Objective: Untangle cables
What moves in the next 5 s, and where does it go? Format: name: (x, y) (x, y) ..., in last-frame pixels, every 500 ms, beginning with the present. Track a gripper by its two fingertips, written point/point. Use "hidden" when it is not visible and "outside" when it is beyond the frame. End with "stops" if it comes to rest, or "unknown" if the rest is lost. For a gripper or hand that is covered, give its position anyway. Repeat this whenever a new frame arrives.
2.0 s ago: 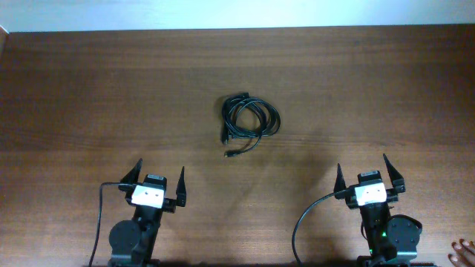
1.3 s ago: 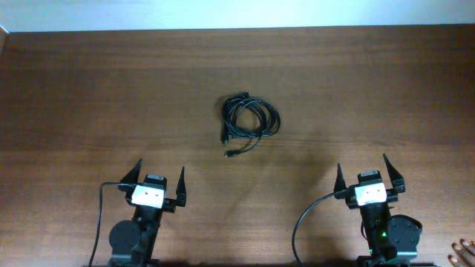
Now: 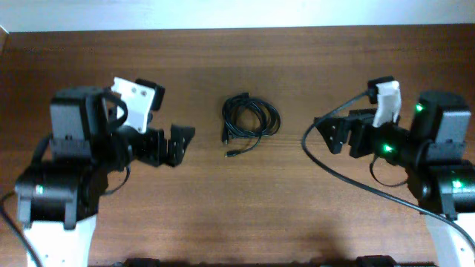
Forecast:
thick black USB cable: (249, 118) (249, 118) (249, 118) (234, 119) (222, 117) (226, 102) (230, 86) (158, 117) (152, 126) (169, 119) (172, 119)
thin black cable with gold plug: (252, 119) (252, 119) (252, 119) (239, 130) (242, 134) (306, 108) (371, 81) (367, 119) (367, 119) (379, 115) (370, 119)
black cable with large plugs: (250, 125) (250, 125) (250, 125) (237, 134) (237, 136) (290, 109) (344, 81) (289, 159) (304, 154) (296, 151) (296, 151)
robot's left gripper: (153, 116)/(193, 129) (205, 81)/(239, 90) (207, 104)/(231, 108) (225, 65)/(225, 65) (216, 55)/(216, 55) (214, 62)/(214, 62) (161, 50)/(161, 50) (6, 78)/(6, 78) outside (42, 65)/(42, 65) (49, 64)/(49, 64)
robot's right gripper: (317, 121)/(348, 114) (307, 109)/(348, 101) (305, 117)/(345, 108) (307, 116)/(347, 108) (232, 148)/(258, 138) (244, 137)/(258, 109) (436, 43)/(436, 43) outside outside outside (319, 88)/(346, 65)

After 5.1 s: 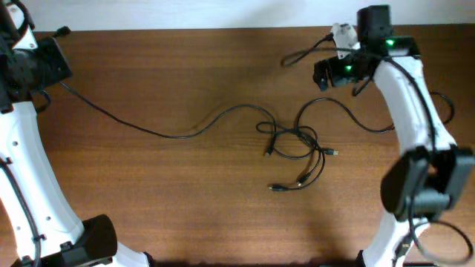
thin black cable with gold plug: (369, 120) (369, 120) (369, 120) (369, 119) (378, 110) (412, 88) (401, 114) (399, 119) stops
black cable with large plugs: (296, 151) (296, 150) (297, 150) (297, 150) (299, 147) (305, 136) stops
robot's left gripper: (50, 65)/(50, 65) (56, 65)/(56, 65) (57, 67)/(57, 67) (58, 66)/(58, 66) (58, 65)/(58, 65) (62, 63)/(62, 63) (64, 68)/(64, 68) (64, 65)/(64, 65) (64, 66)/(64, 66) (53, 59)/(53, 59) (53, 61)/(53, 61)
robot's right gripper: (315, 78)/(347, 69) (316, 115)/(327, 91) (324, 118)/(337, 99) (329, 109)/(344, 94) (351, 104)/(351, 104) outside (467, 92)/outside (408, 92)/(436, 119) (429, 35)/outside (435, 61)/outside (425, 118)/(442, 143)

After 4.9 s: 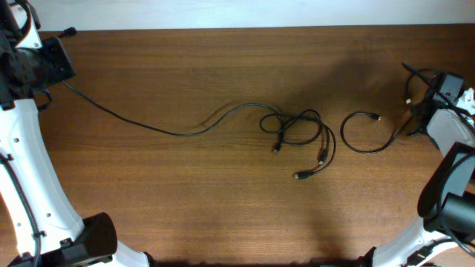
thick black USB cable: (177, 116) (177, 115) (177, 115) (177, 116) (178, 117) (177, 116) (186, 108) (204, 102) (200, 98) (202, 98) (256, 70)
thin black cable with gold plug: (397, 120) (397, 120) (396, 120) (391, 115) (451, 65) (417, 78) stops
black cable with large plugs: (305, 136) (305, 136) (305, 136) (305, 136) (305, 136) (305, 136) (305, 136) (305, 136) (305, 136) (295, 110) (428, 85)
robot's left gripper: (55, 64)/(55, 64) (54, 61)/(54, 61) (54, 61)/(54, 61) (55, 61)/(55, 61) (57, 65)/(57, 65) (56, 62)/(56, 62) (63, 45)/(63, 45) (142, 20)/(142, 20) (119, 18)/(119, 18) (118, 18)/(118, 18) (89, 22)/(89, 22)
robot's right gripper: (431, 113)/(450, 138) (422, 111)/(430, 121) (409, 112)/(421, 125) (404, 120)/(404, 120) outside (424, 46)/(457, 56) (327, 50)/(364, 47) (302, 135)/(313, 114) (294, 127)/(296, 101) (304, 65)/(304, 65) outside

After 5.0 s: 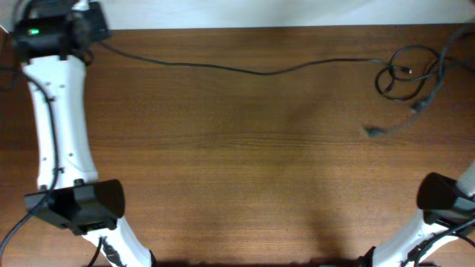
thick black USB cable: (256, 70) (104, 132) (114, 128) (123, 127) (127, 126) (155, 128) (226, 133) (263, 136) (261, 140) (258, 139) (257, 139)
black cable with large plugs: (428, 85) (451, 93) (460, 113) (454, 127) (456, 137) (462, 143) stops
robot's left gripper: (89, 22)/(89, 22) (29, 43)/(29, 43) (47, 40)/(47, 40) (74, 34)/(74, 34) (77, 34)/(77, 34) (132, 18)/(132, 18) (297, 31)/(308, 36) outside outside outside outside
robot's right gripper: outside outside outside outside outside (409, 23)/(456, 22) (385, 34)/(430, 30) (300, 97)/(332, 85) (267, 181)/(274, 155) (259, 177)/(268, 153) (253, 140)/(256, 110)

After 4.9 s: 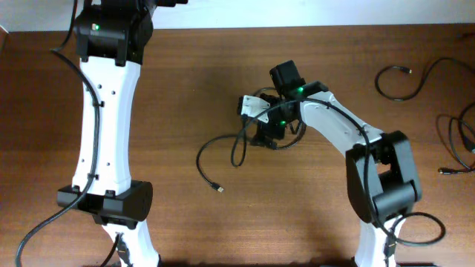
thick black USB cable: (257, 139) (256, 136) (255, 129) (253, 121) (280, 119) (351, 125) (421, 130) (455, 132) (434, 127) (413, 122) (405, 120)
robot's right gripper: (251, 144)/(255, 114) (253, 139)/(254, 124) (267, 66)/(287, 35) (259, 112)/(275, 92) (269, 133)/(273, 108) (291, 82)/(291, 82) outside (449, 96)/(449, 96) (401, 108)/(401, 108) (336, 30)/(372, 7) (310, 18)/outside

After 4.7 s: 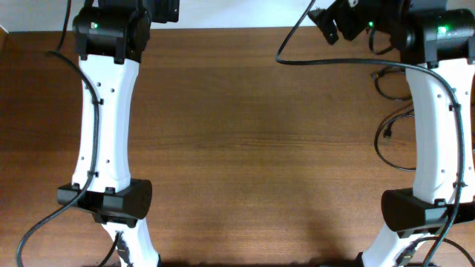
robot's left gripper: outside outside outside outside outside outside (81, 24)/(140, 27) (114, 122)/(163, 124) (115, 155)/(160, 153) (129, 162)/(169, 163) (128, 164)/(168, 162)
robot's right gripper: (309, 15)/outside (323, 24)/outside (355, 98)/(406, 86) (345, 149)/(391, 142) (335, 164)/(376, 156) stops

